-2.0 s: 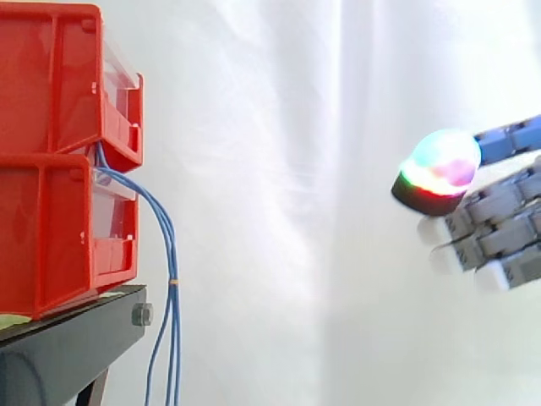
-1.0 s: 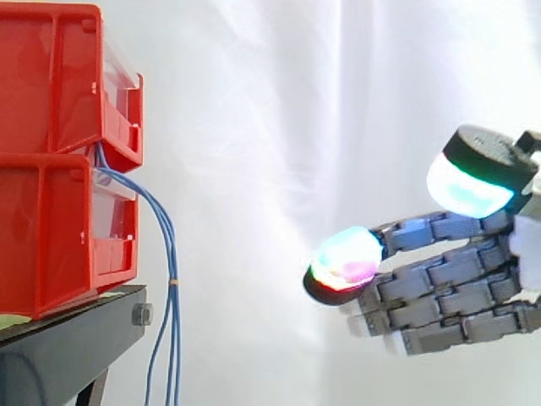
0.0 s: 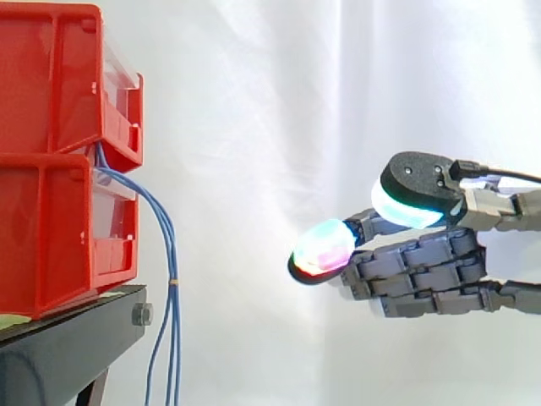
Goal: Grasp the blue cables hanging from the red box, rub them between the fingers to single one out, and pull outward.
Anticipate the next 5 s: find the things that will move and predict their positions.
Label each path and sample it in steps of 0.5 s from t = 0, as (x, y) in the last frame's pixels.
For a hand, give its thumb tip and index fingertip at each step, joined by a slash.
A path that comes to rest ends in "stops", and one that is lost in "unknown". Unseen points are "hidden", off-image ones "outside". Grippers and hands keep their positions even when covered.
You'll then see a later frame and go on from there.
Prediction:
bundle of blue cables: (171, 262) (171, 262) (171, 262) (170, 262) (169, 262) (171, 262) (175, 262) (177, 262) (182, 261) (186, 259) (194, 256)
five-fingered robot hand: (380, 199)/(304, 257) (308, 249)/(224, 320) (251, 315)/(168, 385) (231, 306)/(150, 371) (220, 326)/(140, 383) (216, 330)/(134, 381) (219, 353)/(132, 404) (229, 345)/(132, 404) (238, 323)/(138, 403) (241, 286)/(151, 365) (229, 276)/(158, 342)

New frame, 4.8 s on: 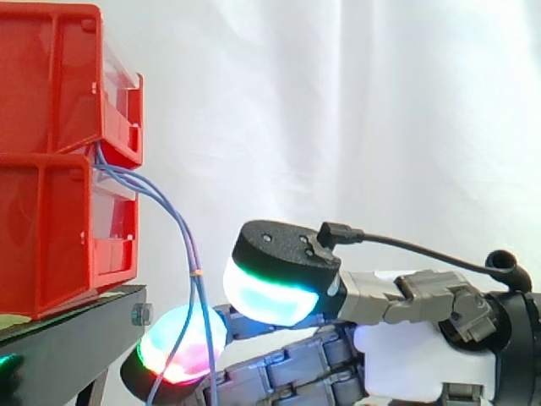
bundle of blue cables: (192, 256) (197, 256) (206, 253) (216, 253) (228, 252) (237, 242) (244, 229) (252, 217) (254, 221) (256, 226) (256, 226)
five-fingered robot hand: (234, 286)/(156, 351) (222, 262)/(161, 329) (219, 248)/(168, 309) (231, 260)/(179, 303) (250, 277)/(198, 312) (251, 248)/(204, 293) (247, 206)/(207, 265) (243, 165)/(211, 238) (249, 190)/(212, 241) (255, 216)/(213, 244) (254, 212)/(214, 242)

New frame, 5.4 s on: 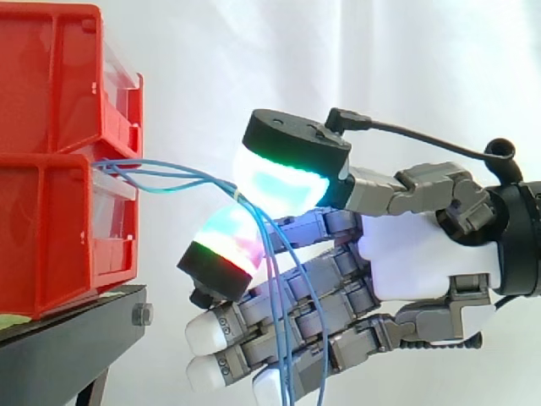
bundle of blue cables: (254, 220) (260, 220) (254, 220) (251, 218) (252, 218) (251, 220) (241, 225) (232, 229) (226, 232) (221, 234) (219, 234)
five-fingered robot hand: (245, 173)/(213, 237) (243, 181)/(218, 236) (249, 195)/(214, 233) (244, 184)/(212, 230) (235, 168)/(212, 231) (239, 185)/(209, 233) (241, 197)/(203, 234) (242, 210)/(198, 234) (242, 195)/(200, 230) (243, 180)/(202, 225) (245, 181)/(202, 223)

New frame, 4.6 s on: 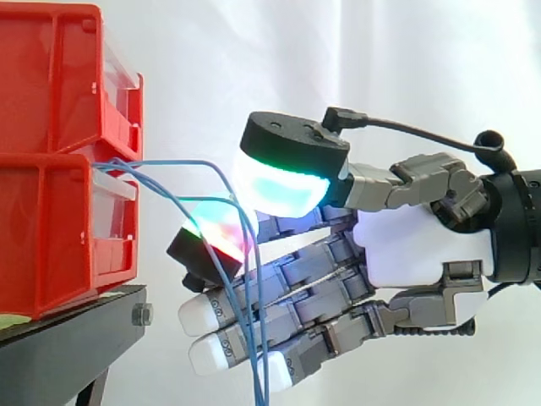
bundle of blue cables: (220, 234) (219, 234) (218, 235) (216, 236) (220, 237) (220, 238) (219, 238) (214, 239) (207, 242) (204, 244) (201, 244)
five-fingered robot hand: (243, 177)/(202, 224) (246, 181)/(202, 223) (246, 179)/(204, 221) (238, 154)/(210, 217) (236, 158)/(214, 216) (232, 160)/(213, 214) (227, 157)/(213, 214) (226, 147)/(214, 214) (233, 131)/(218, 211) (242, 139)/(222, 209) (243, 164)/(221, 209)

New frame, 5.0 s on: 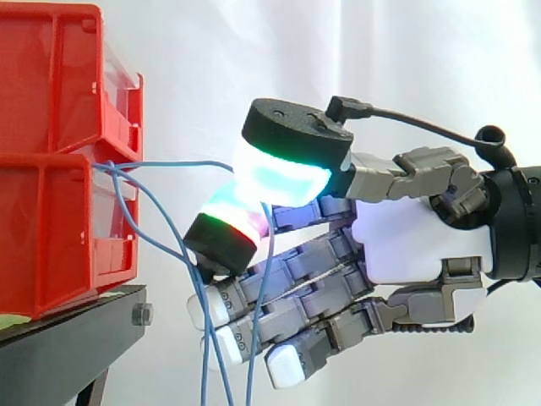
five-fingered robot hand: (243, 164)/(221, 209) (236, 160)/(217, 207) (232, 159)/(216, 209) (223, 165)/(202, 214) (224, 151)/(200, 215) (227, 138)/(200, 215) (223, 150)/(200, 215) (223, 167)/(198, 215) (225, 171)/(196, 217) (224, 173)/(196, 222) (223, 174)/(197, 227)

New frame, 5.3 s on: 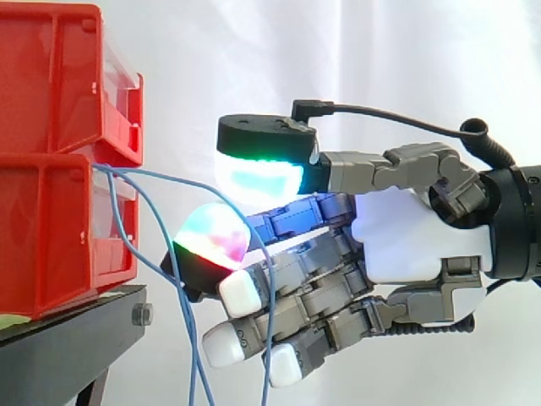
bundle of blue cables: (193, 250) (196, 248) (204, 243) (212, 239) (211, 240) (209, 242) (211, 242) (212, 242) stops
five-fingered robot hand: (222, 175)/(197, 230) (218, 150)/(195, 217) (224, 136)/(203, 190) (238, 136)/(219, 176) (241, 145)/(221, 184) (244, 154)/(222, 191) (244, 152)/(224, 192) (243, 150)/(227, 191) (242, 148)/(230, 191) (244, 127)/(232, 189) (246, 112)/(233, 189)

